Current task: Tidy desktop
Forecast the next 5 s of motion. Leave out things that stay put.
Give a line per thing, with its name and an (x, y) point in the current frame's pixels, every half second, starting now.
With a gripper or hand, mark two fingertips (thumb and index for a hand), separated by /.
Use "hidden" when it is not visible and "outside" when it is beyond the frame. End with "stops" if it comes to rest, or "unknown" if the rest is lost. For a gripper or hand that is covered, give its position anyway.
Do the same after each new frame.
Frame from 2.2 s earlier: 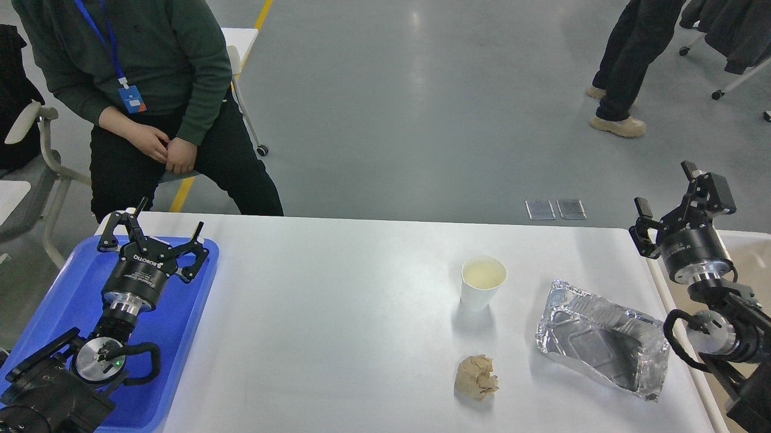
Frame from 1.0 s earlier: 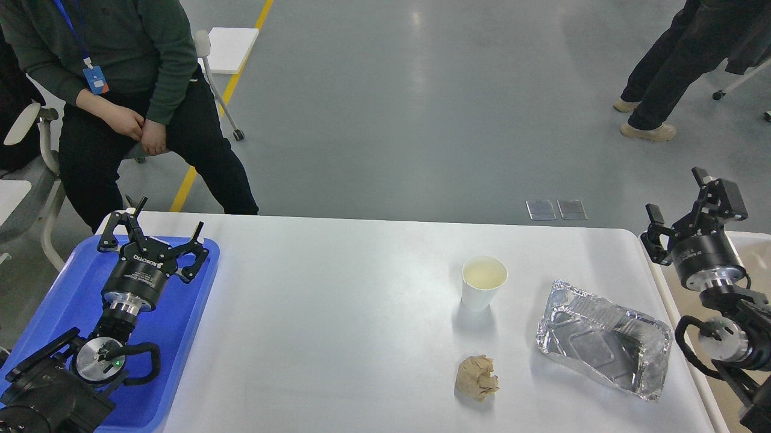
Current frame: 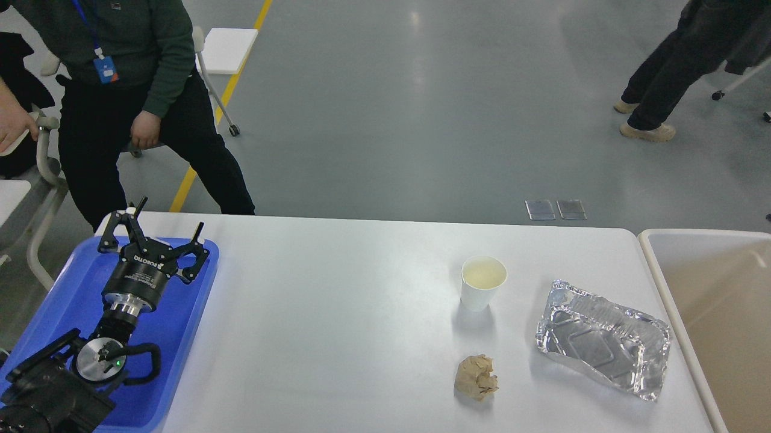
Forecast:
hand on the right: (131, 133)/(135, 146) (136, 142)/(139, 153) (137, 144)/(142, 154) (136, 148)/(145, 158) (134, 150)/(143, 159) (131, 152)/(137, 160) stops
robot's right gripper: outside (714, 186)/(739, 217) (616, 198)/(658, 207) (594, 178)/(641, 194) (556, 180)/(608, 191) (529, 208)/(579, 220) (508, 243)/(555, 252) (479, 268)/(522, 276) (478, 276)/(519, 284) (496, 277)/(496, 277) (475, 278)/(475, 278)

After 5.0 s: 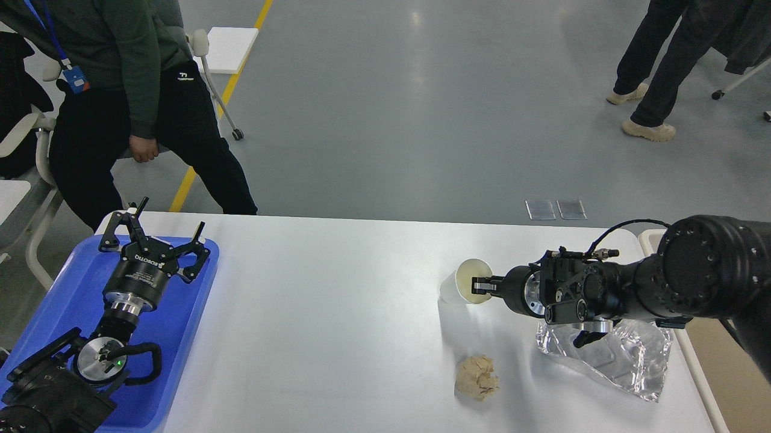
white paper cup: (466, 283) (490, 253) (519, 210) (535, 165) (577, 152) (696, 170) hidden hidden (759, 358) (723, 390) hidden
robot's right gripper: (474, 278)/(474, 278) (498, 251)/(498, 251) (532, 198)/(532, 198) (543, 161)/(543, 161) (574, 151)/(574, 151) (715, 150)/(715, 150) outside outside outside (770, 332)/outside outside

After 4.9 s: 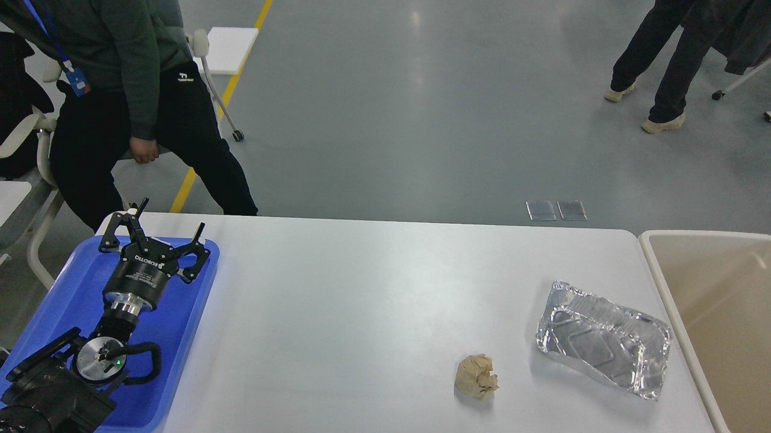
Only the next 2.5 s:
robot's right gripper: outside outside (702, 176)/(761, 193) (635, 171)/(693, 183) (588, 205)/(647, 213) (554, 240)/(613, 242)

